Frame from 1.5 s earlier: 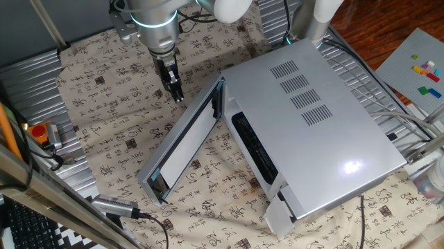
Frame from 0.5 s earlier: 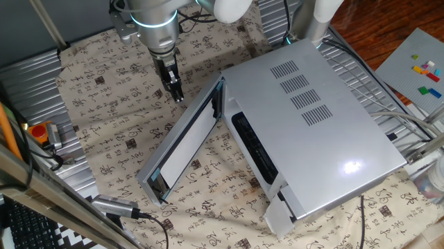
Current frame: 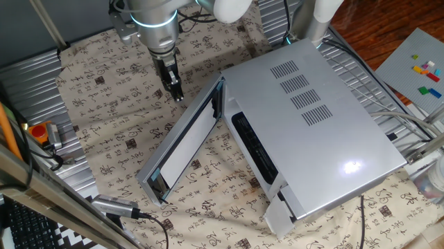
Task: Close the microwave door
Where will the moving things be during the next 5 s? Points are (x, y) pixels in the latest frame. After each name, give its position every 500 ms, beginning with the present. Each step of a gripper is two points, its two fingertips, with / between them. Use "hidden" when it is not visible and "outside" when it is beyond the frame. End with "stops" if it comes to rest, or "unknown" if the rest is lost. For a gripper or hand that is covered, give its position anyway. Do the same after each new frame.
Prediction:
gripper: (178, 101)/(165, 80) (176, 97)/(167, 88) (171, 93)/(170, 93) stops

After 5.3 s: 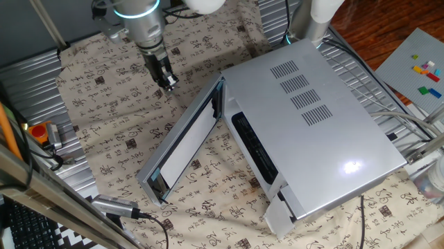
gripper: (169, 93)/(169, 93) (149, 99)/(149, 99) (143, 126)/(143, 126) (143, 142)/(143, 142) (147, 149)/(147, 149) (151, 154)/(151, 154) (155, 159)/(155, 159) stops

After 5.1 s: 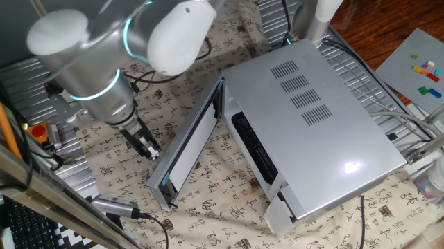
silver microwave door: (189, 145) (193, 146) (203, 149) (215, 150) (224, 150) stops
gripper: (156, 158)/(156, 158) (165, 162)/(165, 162) (183, 165)/(183, 165) (201, 168)/(201, 168) (210, 170)/(210, 170) (207, 171)/(207, 171) (199, 169)/(199, 169) (200, 168)/(200, 168) (199, 168)/(199, 168) (205, 169)/(205, 169) (218, 170)/(218, 170)

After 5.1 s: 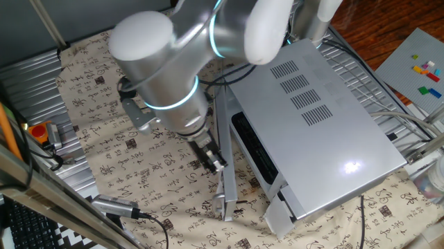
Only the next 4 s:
silver microwave door: (225, 150) (235, 150) (242, 148) (246, 147) (248, 147) stops
gripper: (218, 170)/(218, 170) (230, 173)/(230, 173) (242, 173)/(242, 173) (251, 170)/(251, 170) (256, 167)/(256, 167) (257, 167)/(257, 167) (260, 166)/(260, 166) (255, 168)/(255, 168) (232, 177)/(232, 177)

